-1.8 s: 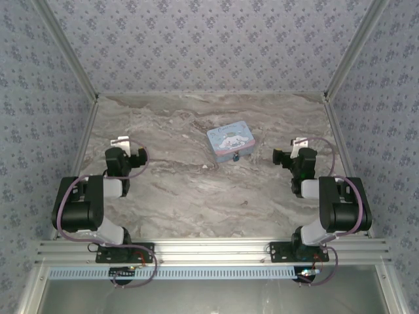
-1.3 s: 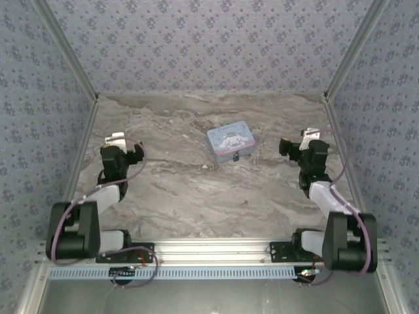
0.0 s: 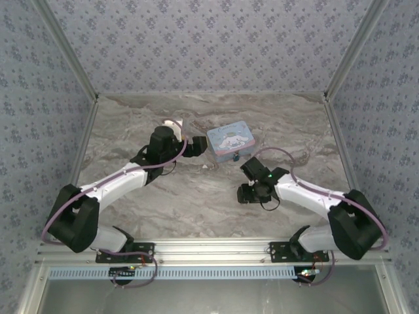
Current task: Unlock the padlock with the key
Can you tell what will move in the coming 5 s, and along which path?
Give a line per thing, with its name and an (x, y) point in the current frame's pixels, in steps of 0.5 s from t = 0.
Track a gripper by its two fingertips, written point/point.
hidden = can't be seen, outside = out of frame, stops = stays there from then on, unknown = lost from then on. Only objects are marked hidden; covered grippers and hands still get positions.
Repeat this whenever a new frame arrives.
small metal key: (244, 203) (244, 203) (244, 203) (244, 201) (243, 181) (250, 150) (253, 143) (254, 142) (255, 143) (254, 142) (252, 139)
robot's left gripper: (186, 138)/(205, 139) (186, 138)/(205, 138) (185, 138)/(204, 138) (185, 139)/(204, 139) (188, 136)/(207, 136) (203, 126)/(220, 128) (220, 126)/(236, 130) (241, 128)/(251, 133) (250, 136)/(257, 139) (253, 140)/(256, 141) (253, 140)/(253, 140)
robot's right gripper: (242, 198)/(253, 198) (244, 202)/(250, 201) (246, 203)/(249, 202) (245, 200)/(246, 200) (246, 176)/(246, 176) (251, 149)/(251, 150) (255, 145)/(255, 145) (254, 146)/(254, 147) stops

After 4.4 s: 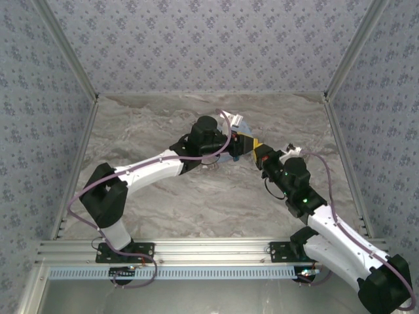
small metal key: (255, 143) (252, 140) (244, 136) (237, 137) (237, 140) (238, 141) (238, 142) (238, 142) (239, 148) (242, 157) (245, 159)
robot's left gripper: (252, 139)/(257, 141) (254, 140)/(254, 140) (240, 130)/(240, 130) (234, 133)/(234, 133) (236, 137)/(236, 137) (237, 138)/(237, 138) (237, 139)/(237, 139) (237, 139)/(237, 139) (227, 126)/(235, 138) (195, 130)/(211, 130) (208, 156)/(222, 151)
robot's right gripper: (254, 146)/(254, 146) (253, 147)/(253, 147) (246, 146)/(252, 151) (247, 151)/(256, 144) (240, 156)/(243, 146) (236, 151)/(239, 144) (234, 147)/(236, 143) (235, 144)/(235, 144) (237, 146)/(237, 146) (244, 161)/(244, 161) (246, 162)/(246, 162)

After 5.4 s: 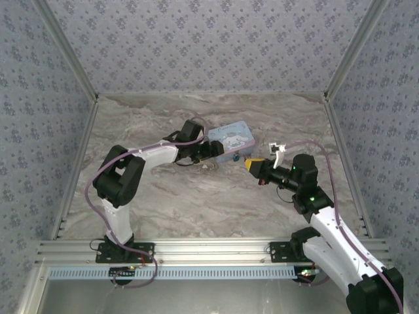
blue cartoon tin box: (231, 141) (227, 143) (218, 146) (211, 148) stops
small blue padlock: (236, 157) (228, 158) (213, 160) (202, 161) (203, 163) (203, 162) (203, 162) (203, 162) (203, 162) (203, 162) hidden
small metal key: (245, 159) (245, 159) (245, 159) (243, 160) (233, 159) (224, 145) (218, 144) stops
robot's left gripper: (208, 157)/(222, 152) (195, 157)/(208, 152) (180, 154)/(193, 148) (174, 148)/(188, 144) (183, 155)/(196, 156) (194, 160)/(207, 163) (195, 162)/(207, 165) (196, 162)/(207, 165) (198, 160)/(208, 164) (203, 163)/(210, 166) (204, 161)/(210, 163)
robot's right gripper: (246, 162)/(246, 162) (247, 163)/(247, 163) (247, 163)/(247, 163) (246, 163)/(246, 163) (235, 165)/(235, 165) (224, 147)/(224, 147) (219, 149)/(219, 149) stops

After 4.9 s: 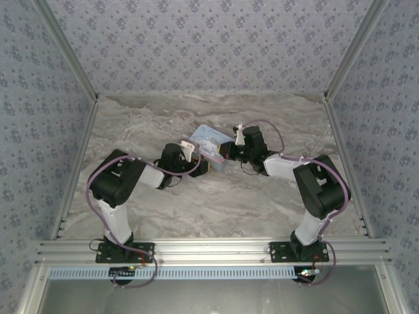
blue cartoon tin box: (212, 147) (213, 145) (213, 147) (217, 148) (221, 149) (221, 149) (221, 148) (221, 147) stops
small metal key: (217, 146) (217, 146) (218, 148) (223, 159) (226, 170) (225, 168) (224, 165) (223, 164) (223, 163) stops
robot's left gripper: (204, 163)/(210, 164) (205, 161)/(209, 162) (205, 162)/(208, 163) (208, 163)/(211, 163) (216, 161)/(218, 161) stops
robot's right gripper: (219, 149)/(219, 149) (219, 149)/(219, 149) (219, 150)/(219, 150) (226, 161)/(227, 161) (226, 175)/(226, 175) (226, 173)/(226, 173) (225, 170)/(225, 169) (224, 169)/(224, 168) (223, 167)/(224, 166) stops

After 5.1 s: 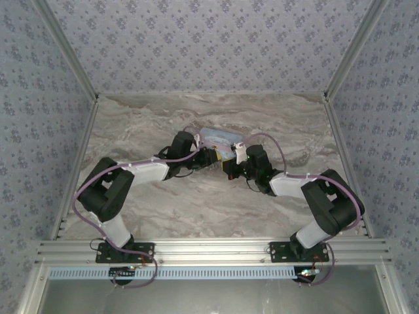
small blue padlock: (215, 153) (216, 153) (218, 156) (220, 164) stops
small metal key: (221, 160) (222, 160) (223, 162) (223, 167) stops
robot's left gripper: (216, 159)/(218, 158) (216, 159)/(218, 158) (220, 164)/(223, 162) (215, 167)/(222, 162) (212, 169)/(217, 163) (215, 168)/(219, 163) (216, 168)/(219, 163) (218, 165)/(219, 164) stops
robot's right gripper: (222, 163)/(222, 162) (221, 163)/(222, 162) (225, 168)/(225, 168) (224, 170)/(224, 170) (223, 171)/(223, 171) (221, 171)/(222, 171) (221, 170)/(221, 170) (222, 169)/(222, 169) (224, 168)/(230, 170) (228, 163)/(245, 160) (224, 180)/(239, 160)

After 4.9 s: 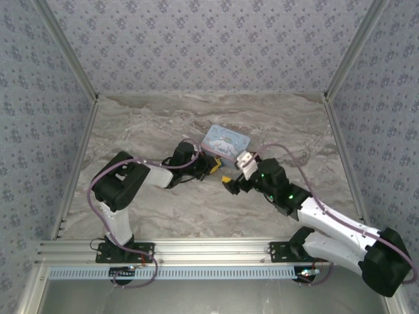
small metal key: (223, 166) (223, 166) hidden hidden hidden hidden hidden (226, 166) (229, 167) (231, 169) (232, 173)
robot's left gripper: (219, 165)/(219, 165) (219, 164)/(219, 164) (219, 164)/(219, 164) (219, 164)/(219, 164) (218, 163)/(218, 163) (218, 163)/(218, 163) (218, 162)/(218, 162) (221, 164)/(221, 164) (218, 168)/(221, 162) (208, 160)/(212, 151) (201, 139)/(208, 130)
robot's right gripper: (225, 176)/(242, 158) (229, 181)/(236, 165) (224, 175)/(229, 164) (222, 170)/(225, 163) (222, 165)/(222, 165) (222, 165)/(222, 165) (222, 165)/(222, 164) (226, 166)/(226, 166) (229, 167)/(229, 167) (232, 170)/(232, 170) (235, 173)/(235, 173)

